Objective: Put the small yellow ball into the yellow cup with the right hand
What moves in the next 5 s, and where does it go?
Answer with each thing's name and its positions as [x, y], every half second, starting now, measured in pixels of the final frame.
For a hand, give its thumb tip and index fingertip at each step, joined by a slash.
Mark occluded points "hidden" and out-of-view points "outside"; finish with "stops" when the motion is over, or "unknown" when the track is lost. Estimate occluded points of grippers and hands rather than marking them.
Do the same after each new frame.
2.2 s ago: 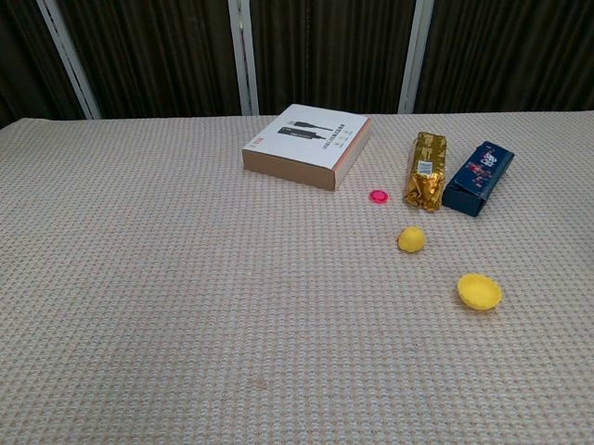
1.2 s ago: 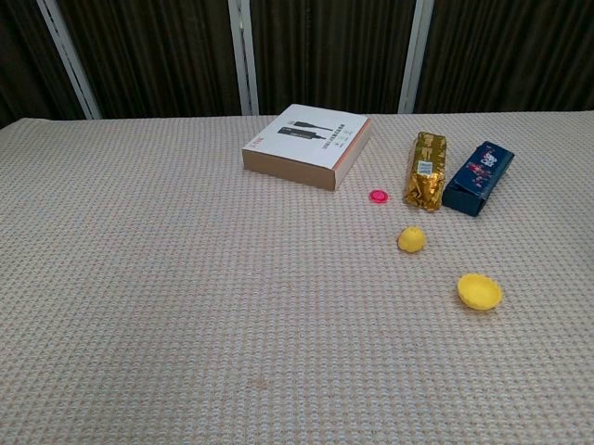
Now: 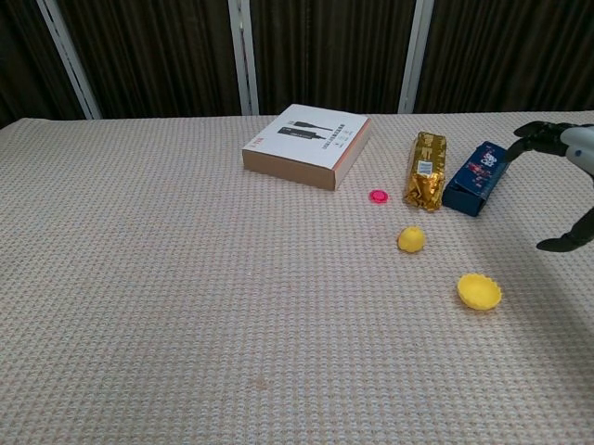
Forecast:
small yellow ball: [411, 239] [411, 239] [411, 239] [411, 239] [411, 239] [411, 239] [411, 239] [412, 239] [414, 236] [417, 234] [422, 231]
right robot hand: [537, 246]/[506, 159] [472, 248]/[450, 182] [433, 246]/[417, 195] [412, 252]/[397, 207] [397, 260]/[382, 218] [401, 255]/[388, 220] [408, 252]/[401, 228] [409, 250]/[402, 229] [413, 248]/[404, 227] [417, 245]/[408, 225] [422, 241]/[413, 220]

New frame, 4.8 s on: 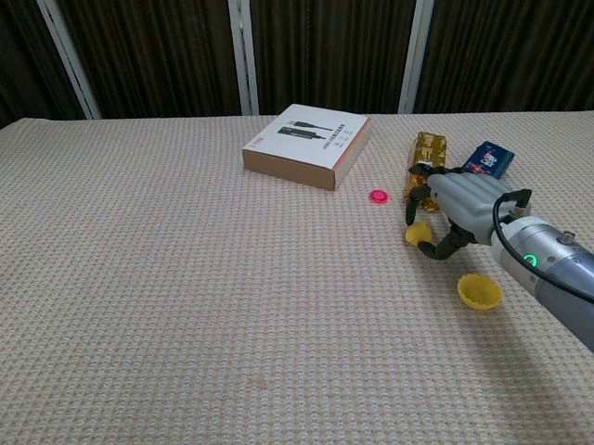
small yellow ball: [419, 234] [427, 226] [466, 226] [496, 239] [488, 254] [482, 266] [471, 280] [476, 284] [480, 292] stops
right robot hand: [419, 244]/[409, 223] [428, 236]/[418, 216] [468, 239]/[456, 215] [497, 252]/[485, 227] [489, 268]/[477, 242] [483, 280]/[471, 253] [472, 294]/[460, 267] [479, 298]/[466, 272] [483, 311]/[465, 268] [511, 304]/[483, 233] [570, 252]/[538, 172]

